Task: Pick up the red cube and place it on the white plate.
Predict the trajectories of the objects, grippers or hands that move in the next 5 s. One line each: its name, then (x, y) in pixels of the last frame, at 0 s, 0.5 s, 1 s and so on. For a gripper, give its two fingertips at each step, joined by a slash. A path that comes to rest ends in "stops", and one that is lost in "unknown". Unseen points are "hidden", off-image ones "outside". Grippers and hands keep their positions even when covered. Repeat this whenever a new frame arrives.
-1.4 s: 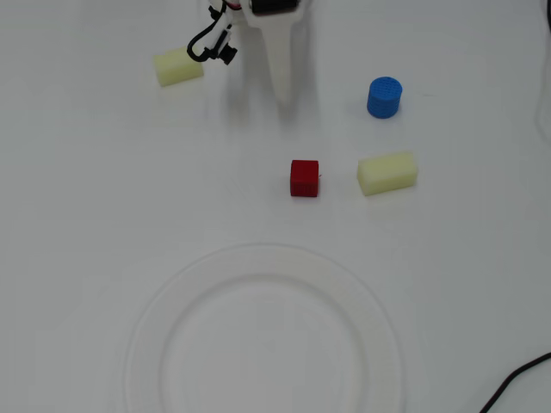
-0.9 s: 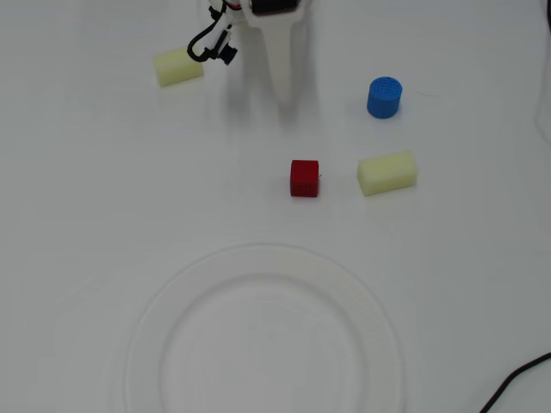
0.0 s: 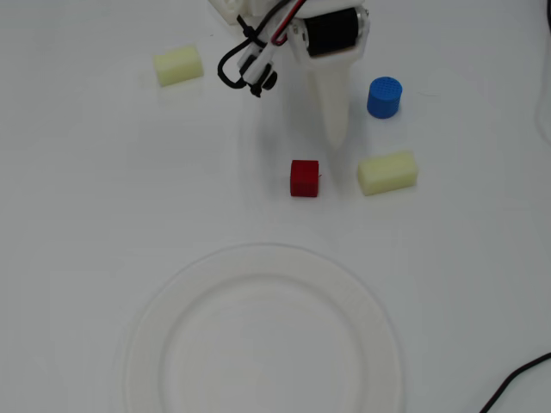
red cube: (304, 178) (305, 179) (300, 174) (289, 178) (282, 214) (273, 262) (270, 305) (269, 322) stops
gripper: (324, 105)/(338, 136) (302, 159)/(312, 205) (298, 168)/(299, 176) (291, 162)/(292, 163) (279, 248)/(280, 249) (271, 281)/(271, 284) (264, 225)/(264, 269) (267, 92)/(254, 124) (276, 66)/(266, 106) (277, 76)/(270, 101) (274, 88)/(273, 94)

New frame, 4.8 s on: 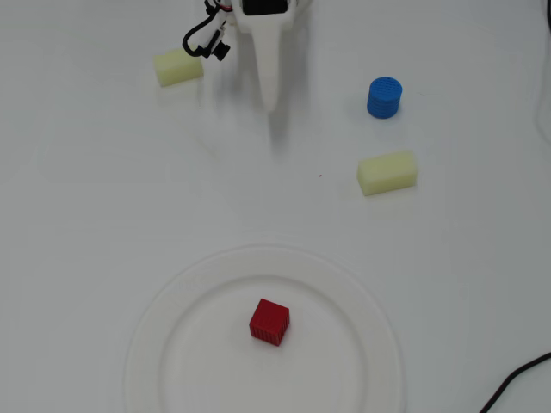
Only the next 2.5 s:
gripper: (274, 85)/(270, 105) (275, 88)/(275, 88) stops

